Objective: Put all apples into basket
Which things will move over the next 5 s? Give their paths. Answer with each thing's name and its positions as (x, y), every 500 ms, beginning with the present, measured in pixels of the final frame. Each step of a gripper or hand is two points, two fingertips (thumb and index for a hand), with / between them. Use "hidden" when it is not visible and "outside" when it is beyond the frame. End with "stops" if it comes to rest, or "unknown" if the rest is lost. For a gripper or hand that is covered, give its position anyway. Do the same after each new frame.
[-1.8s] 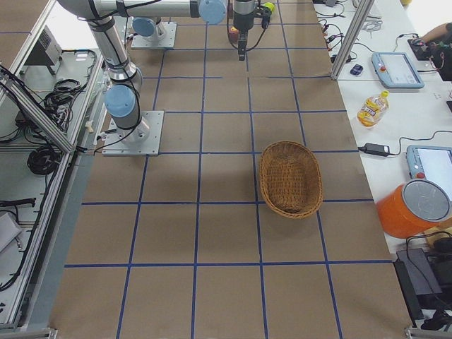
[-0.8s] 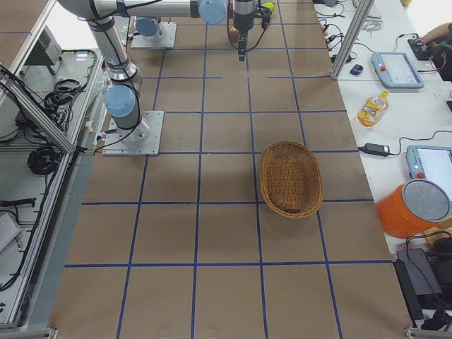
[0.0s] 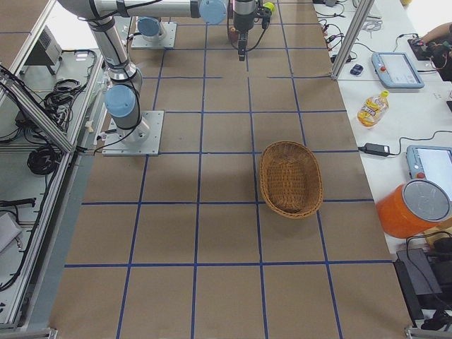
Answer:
red-yellow apple: (234, 35) hidden hidden hidden hidden (232, 73) stops
robot's left gripper: (238, 26)/(237, 34) (232, 31)/(231, 39) (241, 30)/(241, 38) (236, 53)/(237, 61) (230, 67)/(233, 75) (238, 57)/(239, 67) (246, 22)/(244, 33) outside/(240, 7) (239, 1)/(236, 9) stops
robot's right gripper: (244, 46)/(242, 60) (244, 46)/(242, 60) (244, 46)/(242, 60) (244, 46)/(242, 60) (243, 46)/(242, 60) (243, 47)/(241, 61) (242, 59)/(240, 72) (243, 59)/(241, 71) (237, 61)/(234, 72) (233, 69)/(231, 80) (235, 71)/(233, 80)

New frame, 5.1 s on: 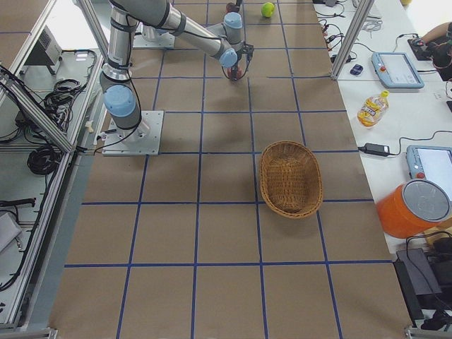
red-yellow apple: (234, 73) (256, 97) (278, 123) (288, 162) (296, 195) (294, 197) stops
dark red apple: (232, 9) (231, 10) (232, 11) (240, 23) (246, 37) (244, 58) (242, 79) stops
robot's left gripper: (240, 5)/(238, 12) (235, 10)/(233, 16) (232, 11)/(231, 16) (239, 12)/(237, 17) (248, 39)/(248, 45) (242, 68)/(243, 76) (241, 74)/(242, 83) (253, 49)/(256, 57) (263, 22)/(263, 29) (271, 7)/(266, 14) (272, 3)/(265, 10)
robot's right gripper: (235, 71)/(234, 80) (253, 80)/(253, 90) (279, 119)/(281, 133) (295, 166)/(300, 182) (295, 187)/(300, 205) (293, 183)/(299, 205) (295, 170)/(300, 192) (290, 123)/(296, 143) (274, 72)/(277, 89) (260, 52)/(258, 66) (248, 63)/(247, 76)

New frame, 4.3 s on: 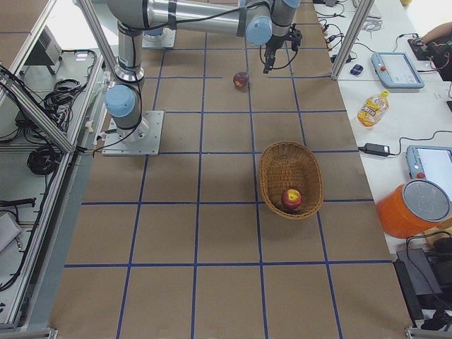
dark red apple: (241, 80) (241, 80) (241, 80) (241, 80) (240, 79) (239, 78) (244, 75) (256, 98) (272, 134) (281, 158) (284, 169)
green apple: hidden hidden (268, 9) (268, 9) (267, 10) (267, 10) (266, 8) (261, 16) (254, 28) (247, 43) (242, 62)
robot's left gripper: (268, 11)/(265, 19) (272, 5)/(266, 12) (270, 2)/(264, 9) (272, 3)/(266, 10) (272, 6)/(265, 12) (271, 11)/(265, 16) (270, 12)/(265, 17) (265, 7)/(260, 11) (258, 21)/(255, 27) (250, 50)/(250, 59) (242, 68)/(243, 77)
robot's right gripper: (266, 57)/(264, 72) (254, 56)/(252, 70) (244, 67)/(243, 79) (241, 70)/(242, 83) (237, 70)/(244, 81) (232, 74)/(240, 84) (236, 74)/(243, 83) (256, 87)/(260, 98) (266, 132)/(268, 146) (279, 160)/(282, 176) (281, 162)/(286, 181)

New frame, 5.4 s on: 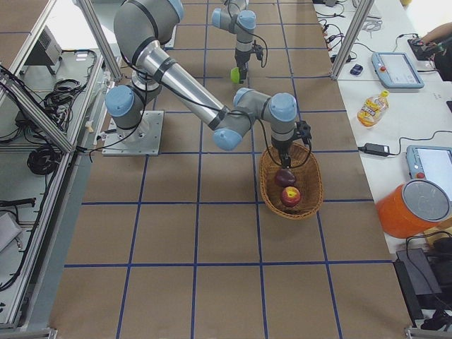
green apple: (238, 75) hidden (238, 76) (238, 76) (238, 76) (238, 76) (240, 75) (243, 74) (257, 85) (274, 116) (288, 148)
robot's left gripper: (239, 72)/(242, 82) (247, 62)/(250, 72) (253, 33)/(253, 42) (248, 10)/(247, 19) outside/(244, 6) outside outside outside outside/(229, 7) outside outside
robot's right gripper: (279, 145)/(284, 164) (265, 108)/(269, 124) (252, 86)/(252, 101) (249, 69)/(247, 84) (242, 58)/(240, 72) (240, 65)/(241, 77) (239, 71)/(240, 83) (240, 73)/(242, 84) (258, 81)/(258, 93) (276, 116)/(278, 131) (287, 141)/(292, 156)

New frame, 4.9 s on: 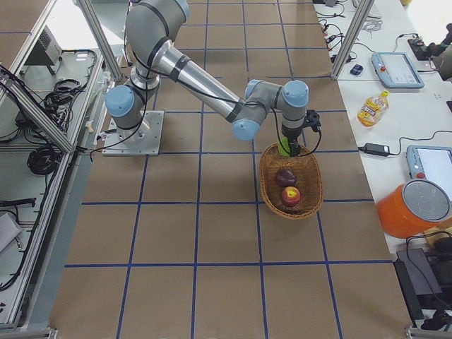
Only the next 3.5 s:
green apple: (288, 147) (290, 155) (293, 162) (292, 163) stops
person's hand: outside outside outside outside outside (402, 14)/(395, 16) (398, 23)/(392, 21) (396, 28)/(391, 24)
robot's right gripper: (287, 140)/(293, 155) (285, 141)/(291, 159) (277, 114)/(283, 131) (262, 67)/(266, 83) (245, 38)/(247, 53) (249, 33)/(252, 47) stops

